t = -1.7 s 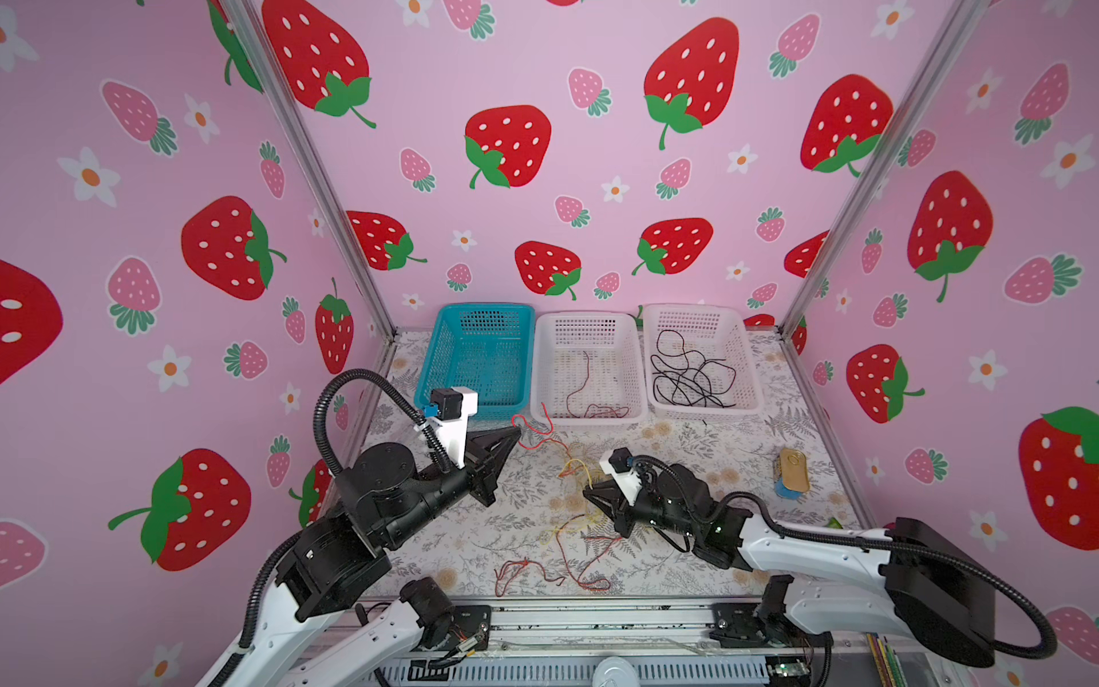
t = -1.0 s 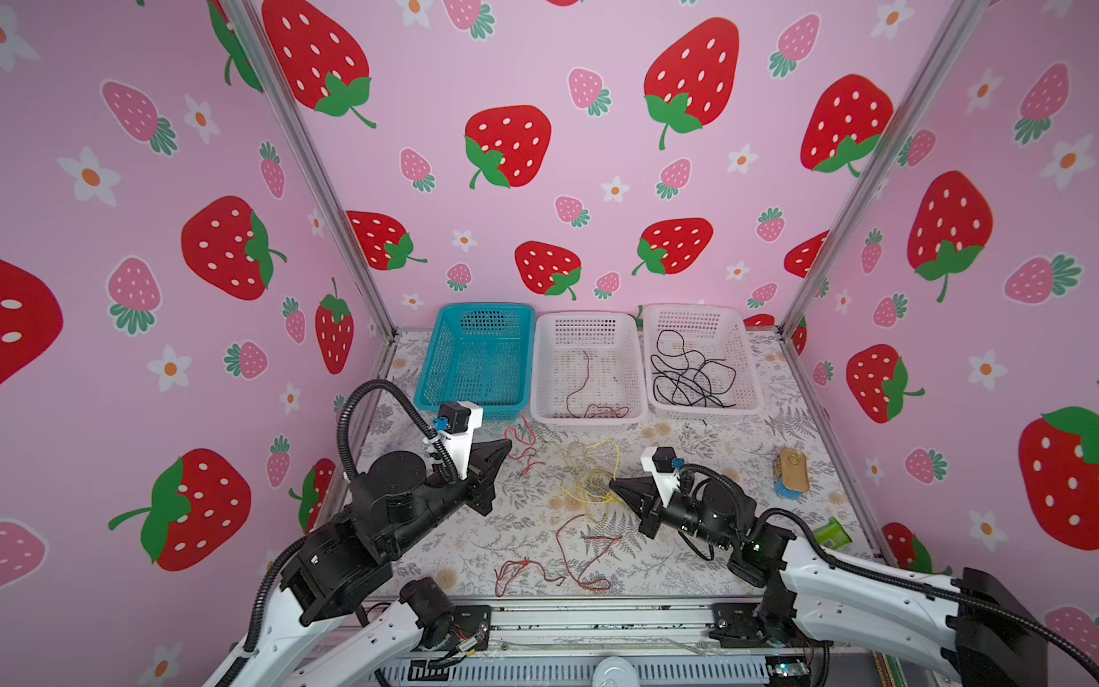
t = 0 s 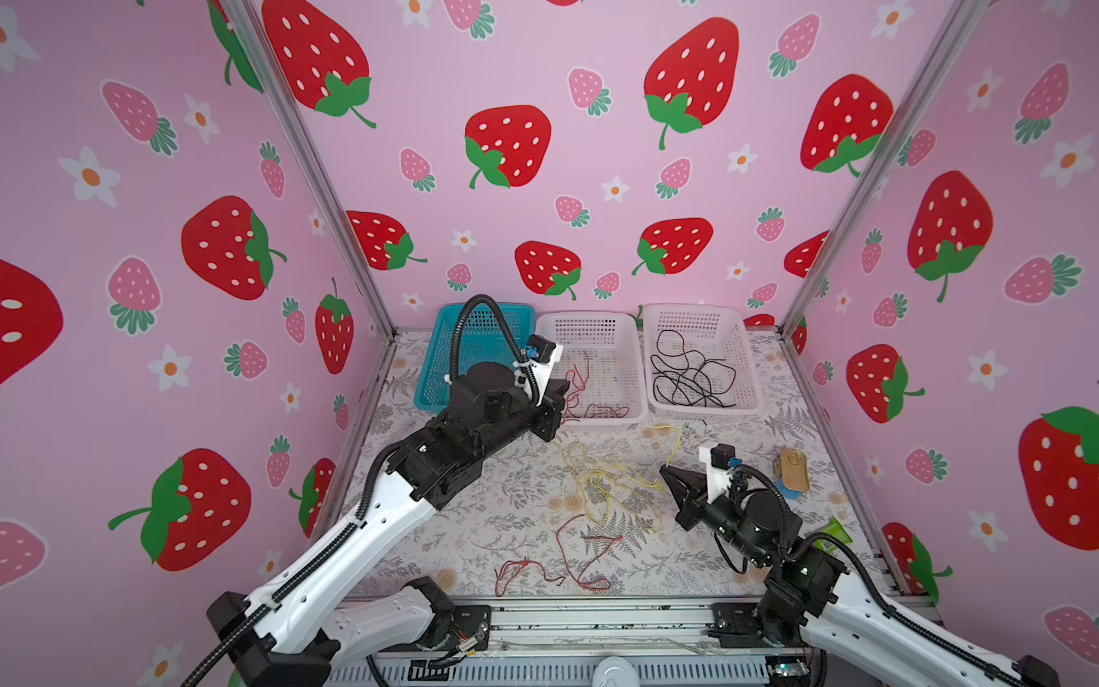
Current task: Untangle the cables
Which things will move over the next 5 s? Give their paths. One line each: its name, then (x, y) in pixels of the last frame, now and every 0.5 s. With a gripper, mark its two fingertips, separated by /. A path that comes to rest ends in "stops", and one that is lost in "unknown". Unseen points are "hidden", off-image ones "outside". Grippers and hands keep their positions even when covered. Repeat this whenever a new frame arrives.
red cable: (572, 388) (579, 372) (587, 355) (591, 354) (585, 380) (578, 377) stops
yellow cable: (630, 471) (634, 471) (637, 472) (635, 476) (632, 477) (628, 466) (605, 425) (561, 392) (513, 362) (494, 368) (490, 379)
robot's left gripper: (566, 383)/(566, 384) (584, 359)/(585, 360) (590, 335)/(590, 335) (589, 327)/(596, 331) (577, 348)/(591, 355) (537, 326)/(569, 338) (447, 404)/(498, 408) (420, 446)/(470, 441) stops
robot's right gripper: (662, 469)/(663, 468) (669, 472)/(669, 472) (667, 473)/(667, 473) (664, 477)/(665, 477) (663, 481)/(664, 481) (657, 473)/(658, 473) (625, 429)/(625, 429) (576, 382)/(576, 382) (529, 360)/(530, 360) (502, 365)/(502, 365) (498, 371)/(501, 371)

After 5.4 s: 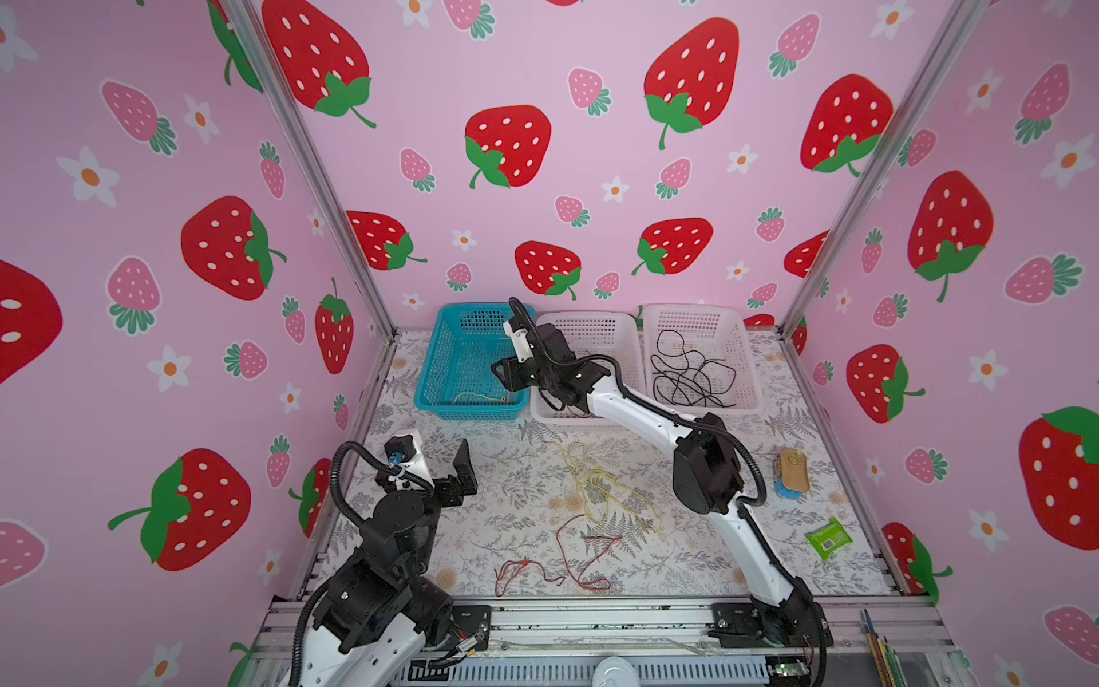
red cable: (529, 574) (529, 574) (529, 574) (529, 574) (529, 574) (529, 574) (529, 574) (529, 581) (538, 550) (574, 462) (592, 405)
robot's left gripper: (413, 448)/(464, 443) (423, 448)/(475, 447) (452, 450)/(500, 451) (437, 463)/(487, 460) stops
robot's right gripper: (490, 367)/(503, 365) (524, 384)/(548, 374) (586, 460)/(616, 444) (574, 538)/(597, 519) (555, 589)/(574, 570) (547, 584)/(559, 576) (555, 586)/(565, 580) (554, 579)/(557, 577) (556, 558)/(557, 558) (602, 469)/(603, 469) (626, 391)/(627, 392)

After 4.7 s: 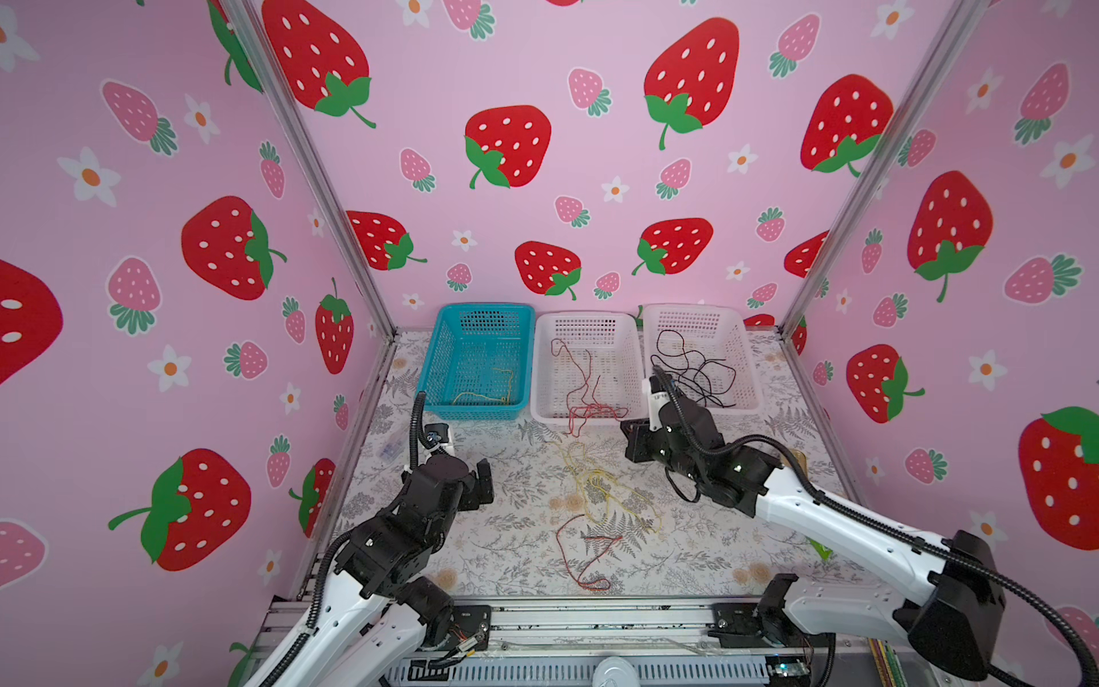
red cable: (594, 416) (591, 398) (589, 388) (587, 401) stops
robot's left gripper: (435, 467)/(485, 463) (436, 466)/(485, 463) (437, 466)/(486, 463) (459, 468)/(505, 472) (501, 480)/(544, 485) (543, 469)/(581, 471) (560, 471)/(591, 467) (567, 465)/(588, 461) (574, 457)/(588, 453) stops
robot's right gripper: (623, 425)/(623, 425) (618, 383)/(619, 383) (607, 379)/(615, 381) (621, 381)/(647, 383) (666, 441)/(697, 441) (675, 454)/(704, 452) stops

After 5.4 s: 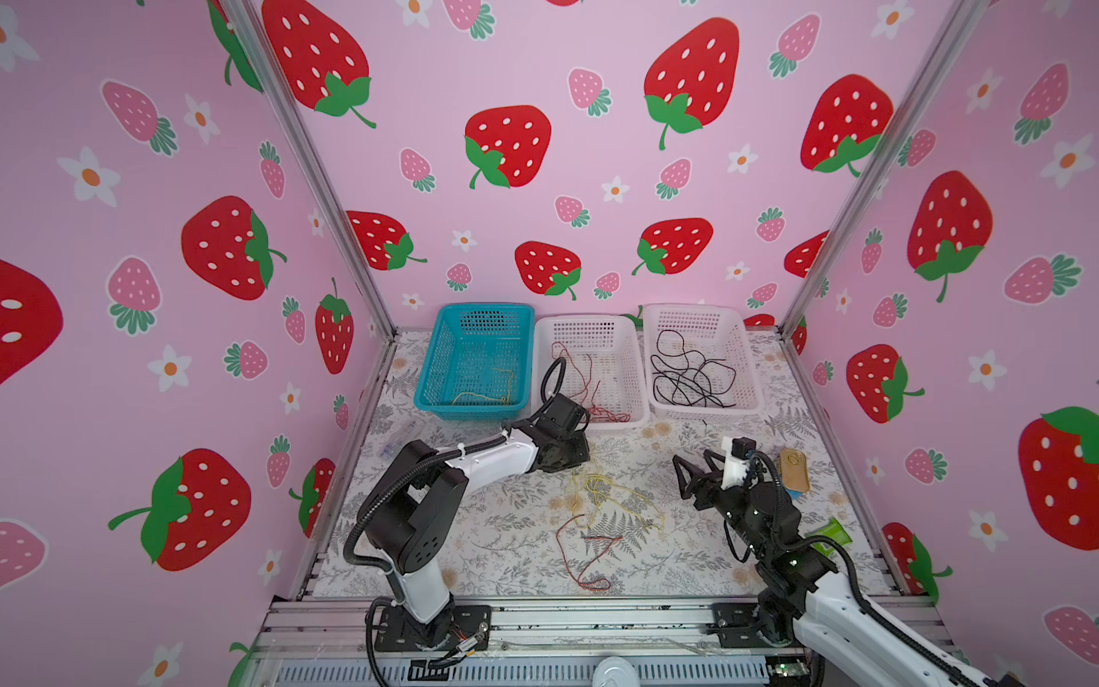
yellow cable: (592, 479) (589, 473) (585, 463) (561, 438) (514, 395) (496, 379) (488, 377) stops
yellow cable: (618, 507) (612, 506) (595, 505) (585, 506) stops
robot's left gripper: (580, 455)/(580, 455) (576, 445)/(576, 445) (570, 426)/(570, 426) (565, 416)/(565, 416) (506, 367)/(507, 367) (490, 348)/(491, 348) (485, 344)/(486, 343) (484, 336)/(484, 336) (485, 338)/(488, 337) (479, 339)/(493, 336) (480, 379)/(500, 370)
robot's right gripper: (676, 457)/(703, 454) (676, 457)/(703, 454) (654, 471)/(678, 462) (621, 505)/(640, 482) (629, 485)/(654, 466) (631, 483)/(657, 466) (630, 485)/(656, 468) stops

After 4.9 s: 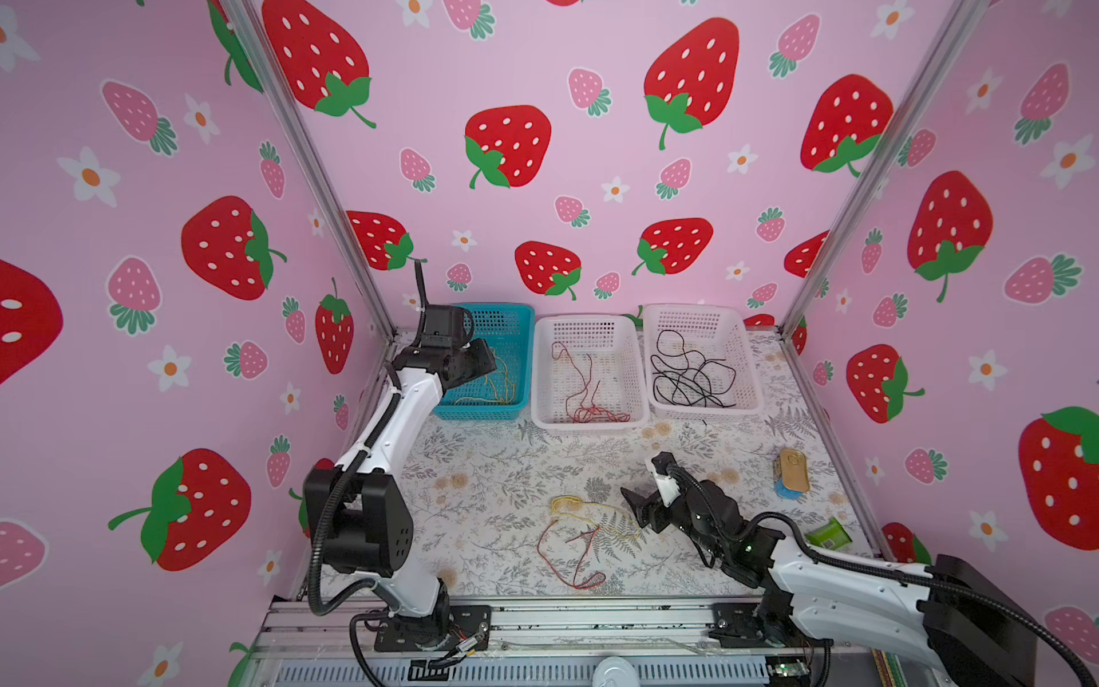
robot's left gripper: (474, 365)/(493, 357) (521, 445)/(541, 440) (550, 495)/(570, 496) (554, 505)/(568, 507) (558, 506)/(564, 507) (559, 505)/(564, 505) (563, 495)/(574, 498) (563, 501)/(573, 506) (562, 505)/(570, 510) (563, 504)/(566, 506) (567, 498)/(568, 498)

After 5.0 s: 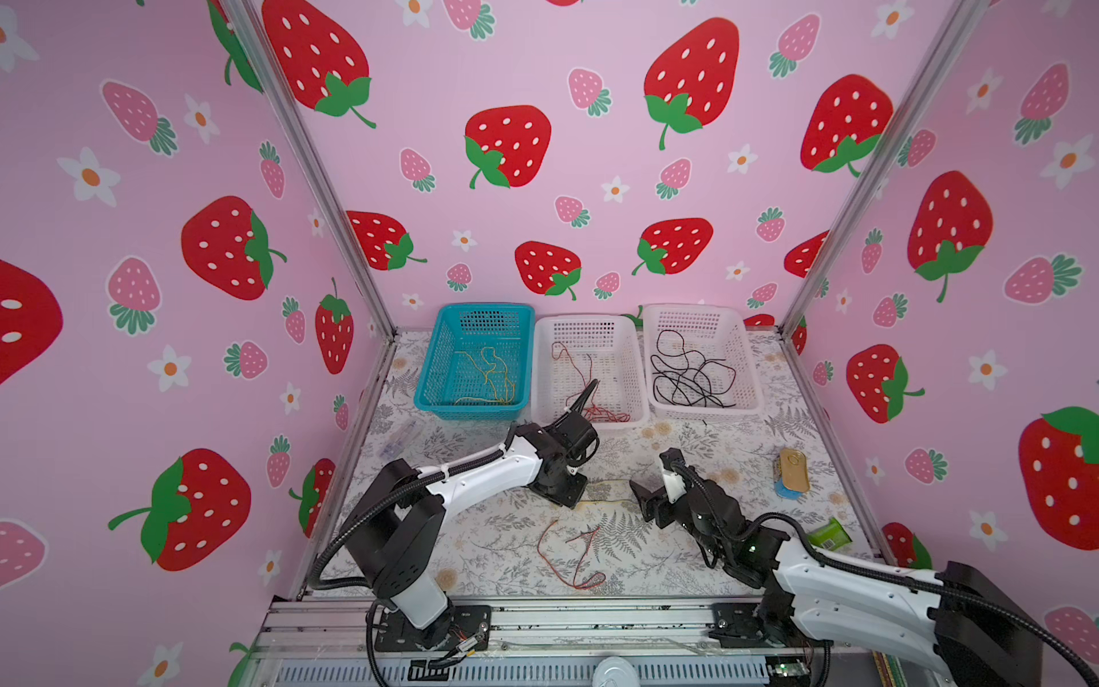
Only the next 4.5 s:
yellow cable: (596, 496) (587, 464) (527, 381) (500, 349) (497, 359) (491, 369) stops
robot's left gripper: (567, 498)/(568, 498) (547, 471)/(548, 472) (499, 414)/(499, 414) (478, 383)/(478, 383) (476, 393)/(477, 393) (473, 389)/(476, 387) (464, 377)/(476, 370) (451, 410)/(480, 394) (446, 442)/(486, 428) (448, 447)/(490, 436)
robot's right gripper: (631, 482)/(661, 467) (641, 475)/(672, 461) (631, 486)/(659, 469) (628, 489)/(656, 471) (628, 489)/(655, 471) (627, 490)/(654, 471) (620, 496)/(646, 475) (596, 541)/(619, 515) (592, 594)/(612, 564) (590, 585)/(609, 560)

